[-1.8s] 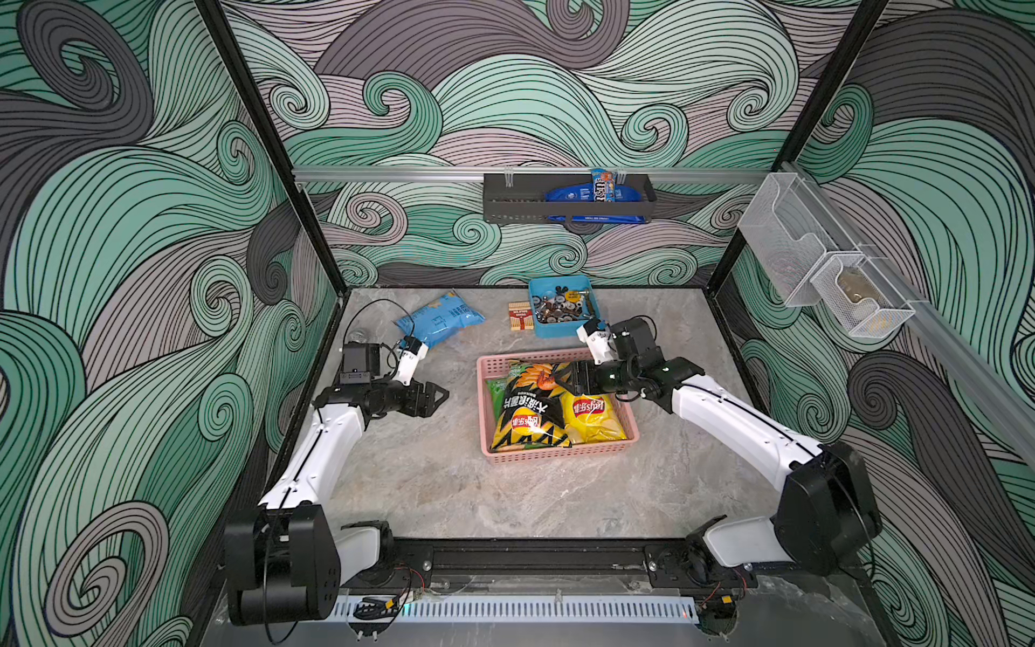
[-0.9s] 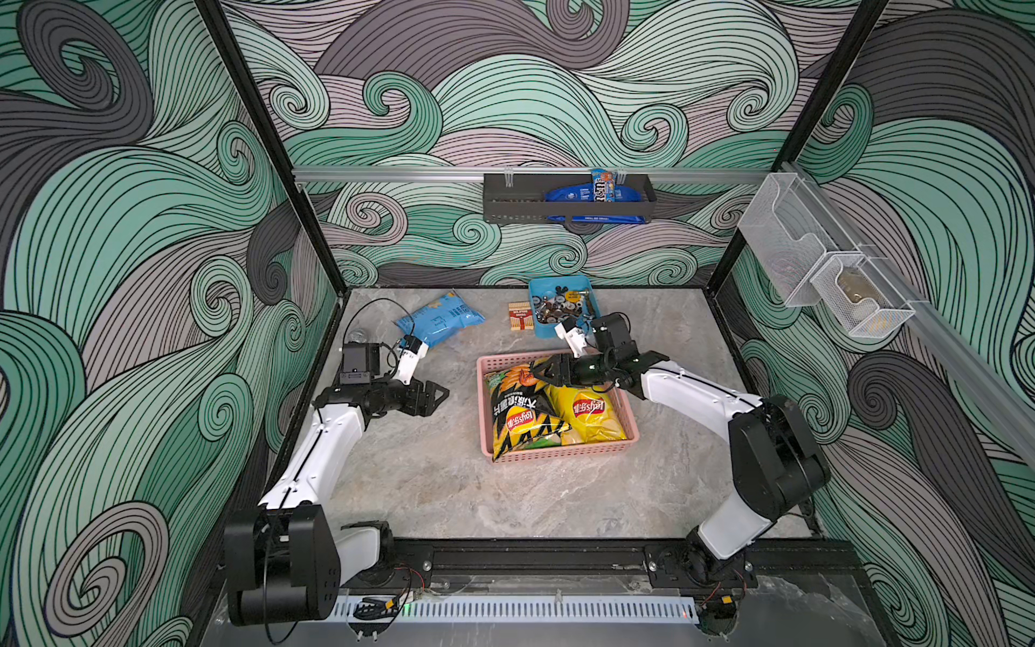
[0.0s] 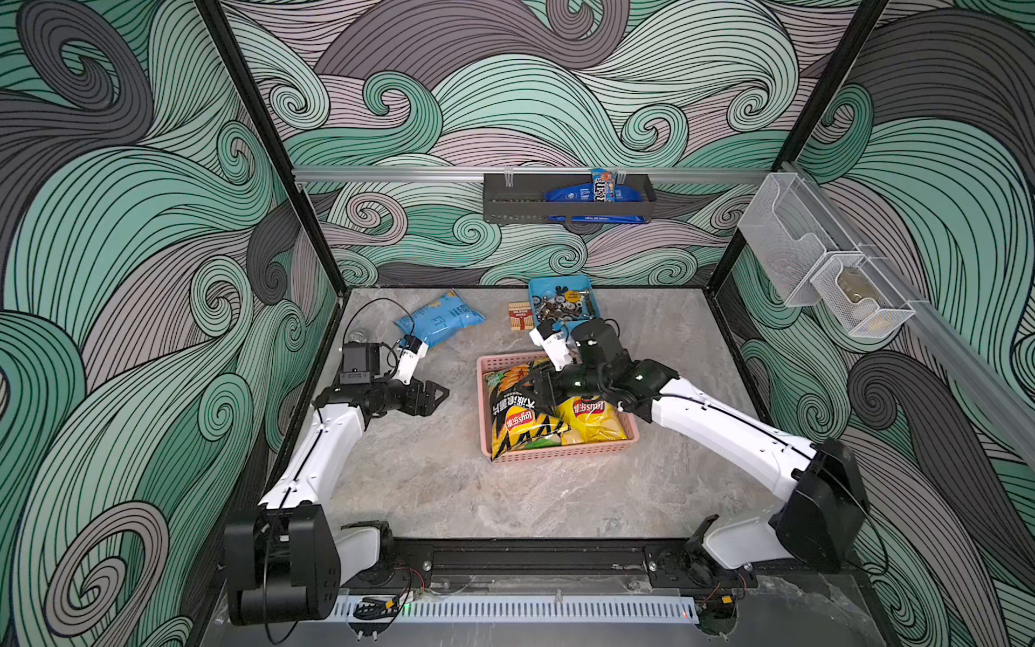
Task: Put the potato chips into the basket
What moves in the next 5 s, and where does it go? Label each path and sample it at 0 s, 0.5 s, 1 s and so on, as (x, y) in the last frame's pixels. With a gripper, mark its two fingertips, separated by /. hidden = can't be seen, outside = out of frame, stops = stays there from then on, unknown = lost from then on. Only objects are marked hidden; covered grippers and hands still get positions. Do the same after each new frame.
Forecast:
blue chip bag: (438, 320) (438, 320) (438, 320) (438, 320) (438, 320) (438, 320) (438, 320) (438, 320) (438, 320) (461, 329) (471, 324)
left gripper: (450, 391)/(442, 403) (448, 391)/(440, 401) (448, 391)/(440, 401) (448, 391)/(440, 401) (448, 391)/(440, 401) (443, 377)/(436, 387) (442, 355)/(436, 365) (442, 348)/(437, 359) (443, 351)/(436, 359) (445, 333)/(441, 339) (442, 314)/(438, 319)
right gripper: (530, 382)/(535, 398) (506, 400)/(513, 411) (513, 396)/(521, 407) (529, 415)/(537, 427) (535, 427)/(543, 439) (546, 395)/(553, 406) (562, 366)/(569, 377) (574, 359)/(581, 372) (583, 359)/(590, 374) (579, 360)/(588, 376) (573, 364)/(586, 381)

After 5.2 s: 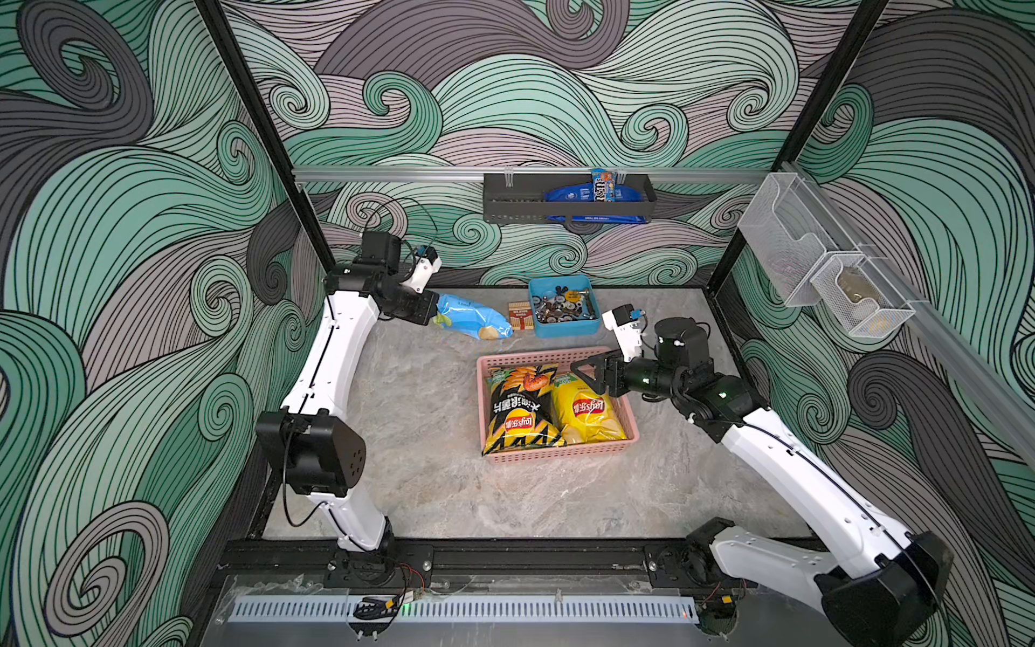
blue chip bag: (471, 317) (488, 317) (498, 331) (502, 336) (503, 335) (508, 332) (549, 322) (593, 363) (593, 368) (591, 383) (592, 389)
left gripper: (438, 307)/(435, 312) (456, 299)/(453, 304) (468, 313)/(465, 318) (474, 317)/(471, 321) (475, 317)/(472, 322) (475, 314)/(471, 321) (462, 306)/(454, 317) (448, 391)/(440, 402) (450, 399)/(442, 410) stops
right gripper: (571, 366)/(585, 383) (530, 359)/(548, 378) (510, 355)/(525, 370) (504, 353)/(517, 365) (505, 353)/(513, 360) (517, 348)/(522, 354) (563, 323)/(566, 329) (608, 360)/(612, 365) (610, 367)/(614, 372) (608, 379)/(611, 384) (612, 368)/(620, 381)

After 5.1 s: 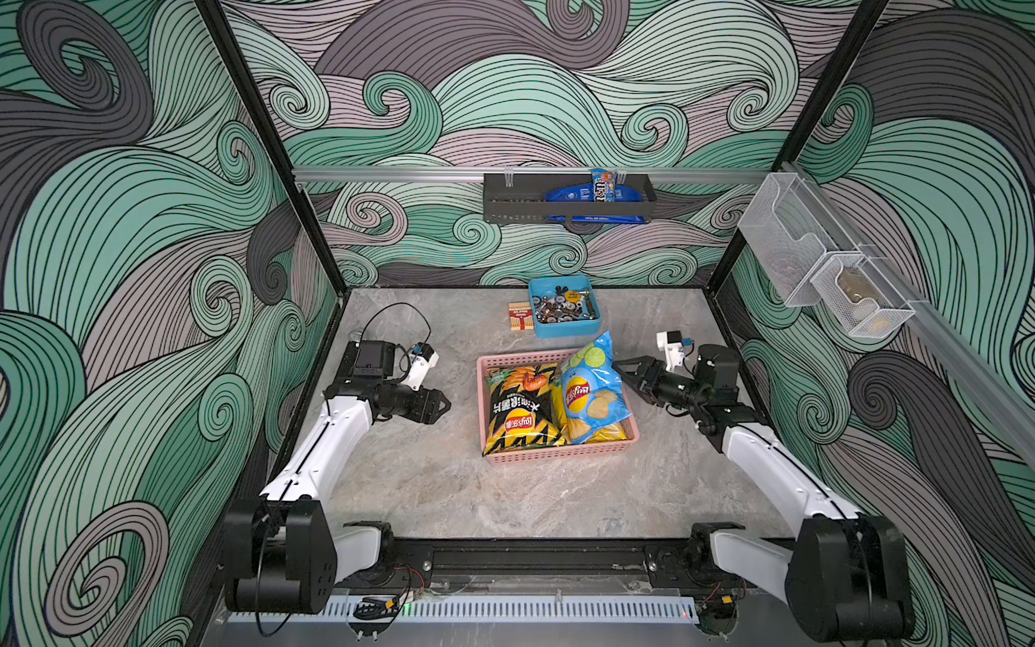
right gripper: (613, 364)/(623, 380) (605, 346)/(615, 362) (594, 375)/(601, 387) (592, 378)/(599, 391) (585, 380)/(592, 394) (576, 394)/(583, 407) (579, 391)/(586, 404) (582, 391)/(587, 404) (576, 385)/(583, 398) (564, 384)/(574, 397) (571, 370)/(581, 385)

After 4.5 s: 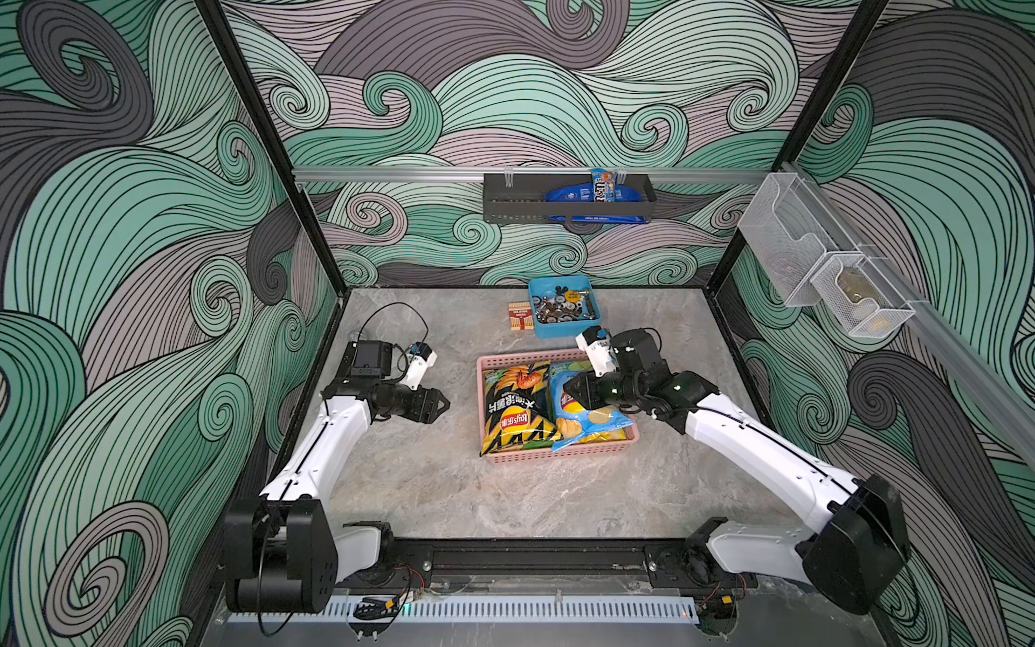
left gripper: (450, 403)/(443, 412) (450, 400)/(442, 410) (450, 398)/(442, 408) (443, 378)/(433, 390) (432, 372)/(423, 383) (430, 366)/(421, 379) stops
right gripper: (563, 385)/(572, 398) (572, 369)/(582, 384) (581, 353)/(591, 371) (630, 348)/(633, 367) (648, 354)/(647, 379) (653, 355)/(649, 380) stops

